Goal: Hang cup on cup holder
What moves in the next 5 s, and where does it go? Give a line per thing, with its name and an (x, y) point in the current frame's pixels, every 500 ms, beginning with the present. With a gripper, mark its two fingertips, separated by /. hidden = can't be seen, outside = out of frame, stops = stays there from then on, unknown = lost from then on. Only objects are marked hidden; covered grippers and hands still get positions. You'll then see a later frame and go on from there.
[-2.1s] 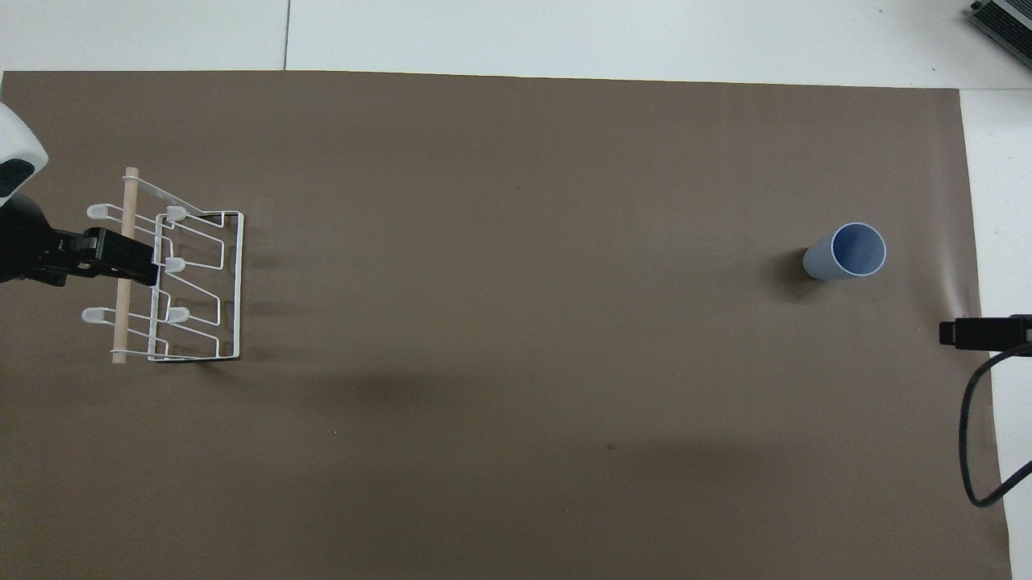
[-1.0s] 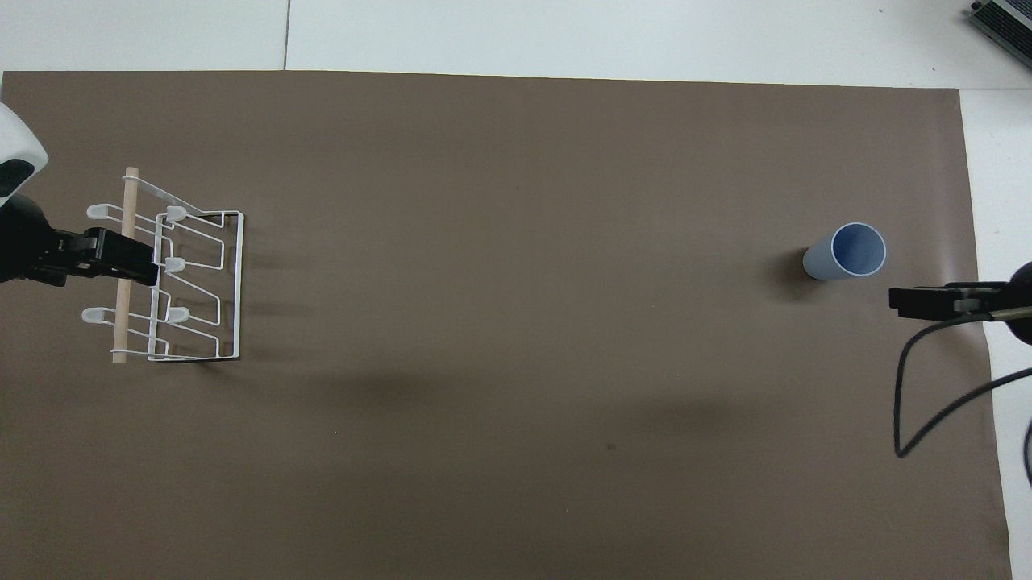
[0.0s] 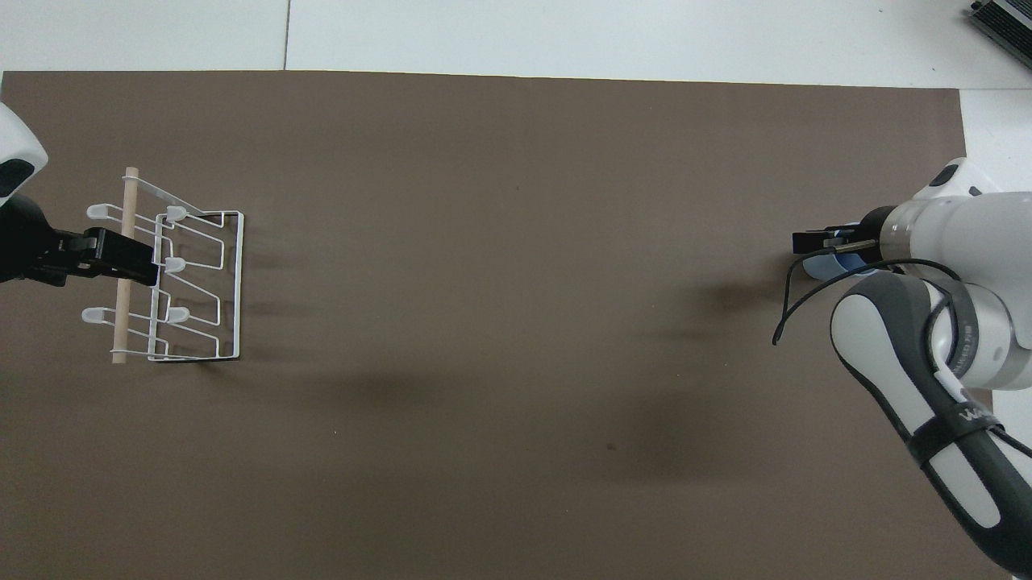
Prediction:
blue plastic cup: (845, 253) (845, 253) (845, 253) (846, 253) (861, 249) (899, 247) (835, 269) (737, 276) (581, 298) (442, 324) (392, 331)
robot's left gripper: (144, 273)/(58, 274) (144, 273)/(58, 274) (144, 273)/(58, 274) (144, 273)/(58, 274) (144, 273)/(58, 274) (144, 273)/(58, 274) (144, 273)/(58, 274) (144, 273)/(58, 274) (147, 282)/(60, 289) (211, 268)/(156, 339) (241, 233)/(227, 325)
robot's right gripper: (858, 231)/(796, 238) (845, 238)/(787, 244) (832, 240)/(802, 243) (820, 247)/(817, 247) (844, 248)/(840, 248) (874, 254)/(870, 255) (819, 290)/(815, 291) (644, 287)/(639, 288) (498, 306)/(493, 306) (383, 332)/(378, 332) (347, 338)/(342, 337)

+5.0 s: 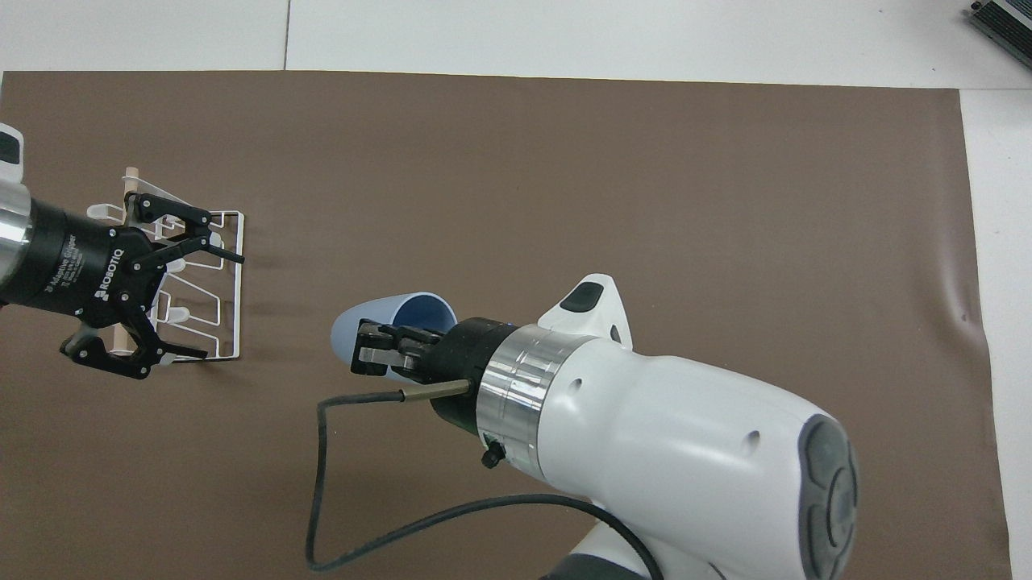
blue plastic cup: (393, 330) (352, 345) (351, 343) (351, 343) (351, 346) (347, 352) (339, 357) (297, 360) (220, 338) (143, 270) (98, 220)
robot's left gripper: (240, 235)/(225, 326) (281, 242)/(270, 335) (286, 284)/(270, 373) (316, 308)/(302, 397) (331, 311)/(319, 399) (339, 321)/(330, 389) (335, 323)/(327, 391) (295, 324)/(285, 390) (203, 299)/(187, 362) (112, 224)/(86, 285) (116, 187)/(74, 238)
robot's right gripper: (349, 337)/(343, 337) (326, 342)/(321, 342) (325, 341)/(319, 341) (324, 341)/(319, 340) (324, 344)/(319, 343) (323, 351)/(318, 351) (320, 355)/(315, 354) (368, 344)/(304, 336) (434, 313)/(365, 322) (554, 278)/(501, 314) (770, 255)/(723, 289)

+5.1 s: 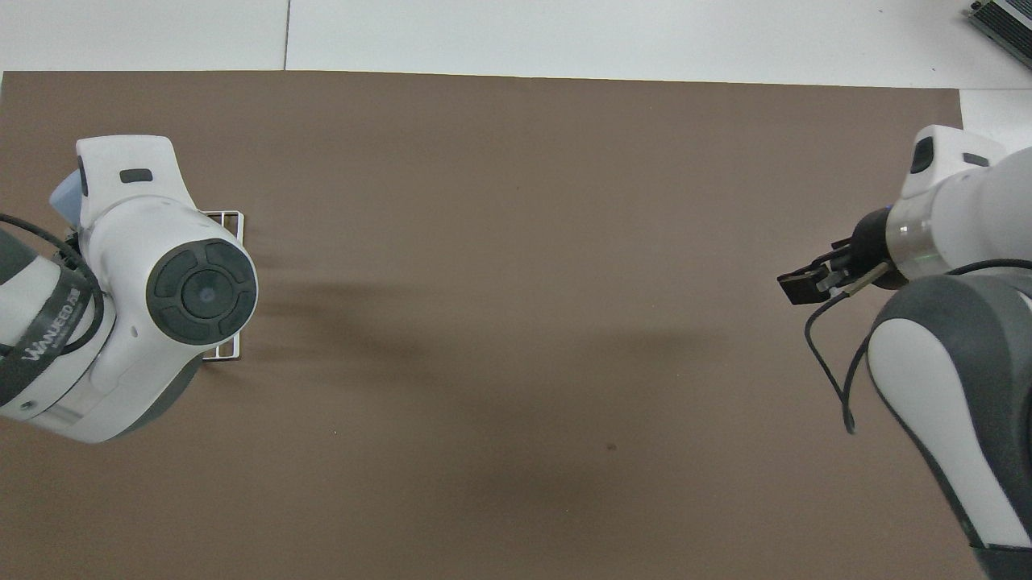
blue plastic cup: (87, 208) (85, 189) (90, 171) (101, 169) (106, 171) (117, 182) (127, 192) hidden hidden (208, 226) (208, 226)
robot's left gripper: (116, 180)/(72, 230) (113, 156)/(70, 205) (115, 146)/(73, 193) (121, 147)/(81, 193) (124, 151)/(85, 196) (136, 165)/(98, 209) (139, 172)/(103, 217) (151, 156)/(106, 214) (179, 143)/(135, 205) (171, 165)/(111, 218) (164, 221)/(85, 252)
robot's right gripper: (832, 251)/(781, 282) (951, 293)/(881, 299) (1005, 307)/(917, 312) (1026, 316)/(933, 316) outside/(948, 317) stops

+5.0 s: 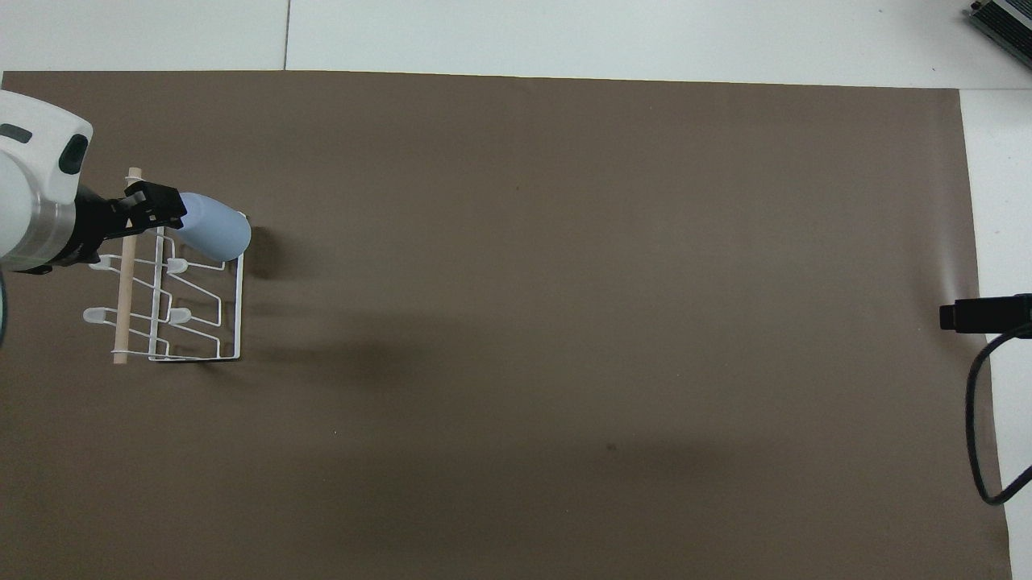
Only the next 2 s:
robot's left gripper: (165, 219)/(87, 251) (112, 259)/(17, 269) (111, 289)/(16, 292) (104, 281)/(9, 284) (104, 280)/(9, 283)

